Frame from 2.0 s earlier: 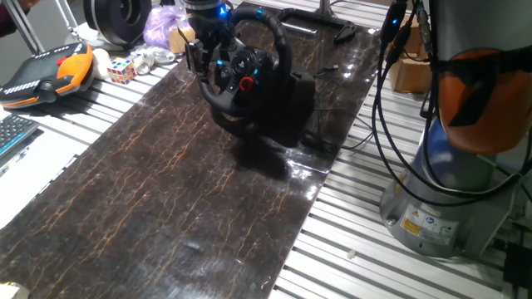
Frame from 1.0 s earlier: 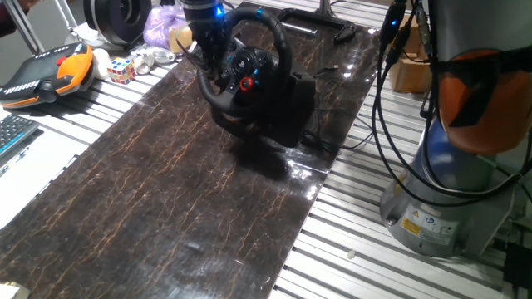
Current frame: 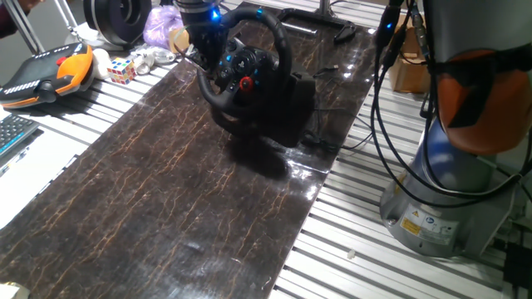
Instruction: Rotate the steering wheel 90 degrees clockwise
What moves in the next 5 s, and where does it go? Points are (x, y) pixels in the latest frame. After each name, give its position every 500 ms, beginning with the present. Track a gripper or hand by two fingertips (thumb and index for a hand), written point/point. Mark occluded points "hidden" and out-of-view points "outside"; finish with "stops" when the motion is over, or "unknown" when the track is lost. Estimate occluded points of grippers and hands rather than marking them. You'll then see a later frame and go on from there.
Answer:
gripper: (213, 76)/(213, 76) (217, 75)/(217, 75) (220, 75)/(220, 75) (219, 73)/(219, 73) (219, 66)/(219, 66) (218, 64)/(218, 64) (219, 63)/(219, 63) (221, 60)/(221, 60) stops

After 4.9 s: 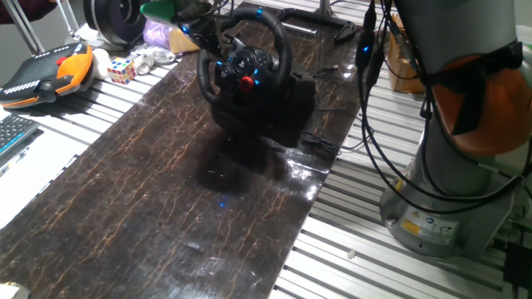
human hand: outside outside (10, 13)/(7, 5) (10, 13)/(7, 5) (11, 13)/(8, 5) (25, 5)/(20, 1) (29, 5)/(23, 1) (33, 4)/(26, 1) stops
gripper: (222, 59)/(222, 59) (220, 50)/(220, 50) (214, 49)/(214, 49) (214, 48)/(214, 48) (207, 42)/(215, 47) (199, 30)/(216, 42) (199, 26)/(216, 41) (203, 27)/(217, 40) (208, 28)/(219, 40) (210, 30)/(218, 38) (212, 30)/(219, 37)

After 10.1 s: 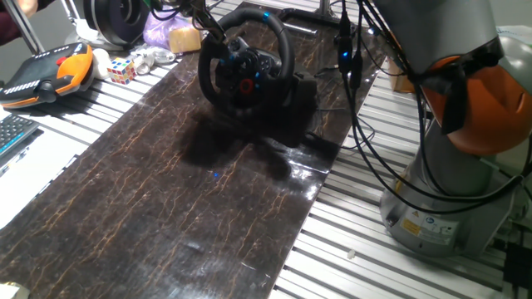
gripper: (208, 25)/(220, 39) (210, 23)/(221, 38) (215, 25)/(222, 36) (216, 25)/(222, 35) (217, 24)/(222, 33) (221, 21)/(225, 30) (223, 21)/(228, 29) (225, 20)/(229, 28) (226, 19)/(230, 28) (229, 19)/(233, 28) (231, 18)/(235, 27)

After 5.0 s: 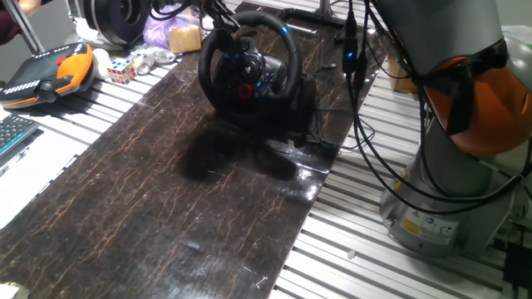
black steering wheel: (257, 78) (257, 78) (257, 78) (257, 78) (257, 78) (257, 78) (256, 75) (255, 68) (253, 64) (254, 63) (258, 62)
human hand: (37, 3)/(30, 1) (37, 3)/(30, 1) (36, 3)/(29, 0) outside outside (34, 9)/(40, 2) (31, 13)/(39, 3) (30, 10)/(36, 2) (30, 9)/(35, 2) outside outside
gripper: (231, 18)/(235, 27) (231, 19)/(234, 28) (231, 19)/(234, 28) (231, 19)/(234, 28) (231, 19)/(234, 28) (231, 18)/(234, 28) (227, 23)/(231, 33) (234, 15)/(238, 25) (239, 4)/(242, 14) (240, 5)/(243, 14) (246, 3)/(249, 12)

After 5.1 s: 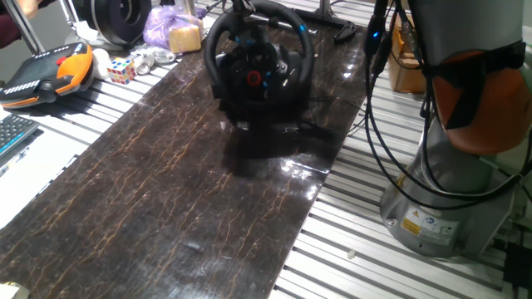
human hand: outside outside (24, 8)/(27, 1) (25, 10)/(30, 2) (25, 13)/(34, 2) (27, 16)/(37, 3) (27, 18)/(35, 6) (27, 18)/(35, 6) (27, 17)/(35, 4) (25, 14)/(33, 2) (23, 12)/(30, 2)
gripper: (248, 3)/(250, 11) (250, 3)/(253, 11) (247, 6)/(250, 14) (243, 6)/(248, 19) outside/(241, 26) (218, 13)/(236, 37) (209, 23)/(231, 43) (208, 27)/(228, 41) (215, 30)/(225, 37) (221, 21)/(229, 28) (226, 10)/(234, 18)

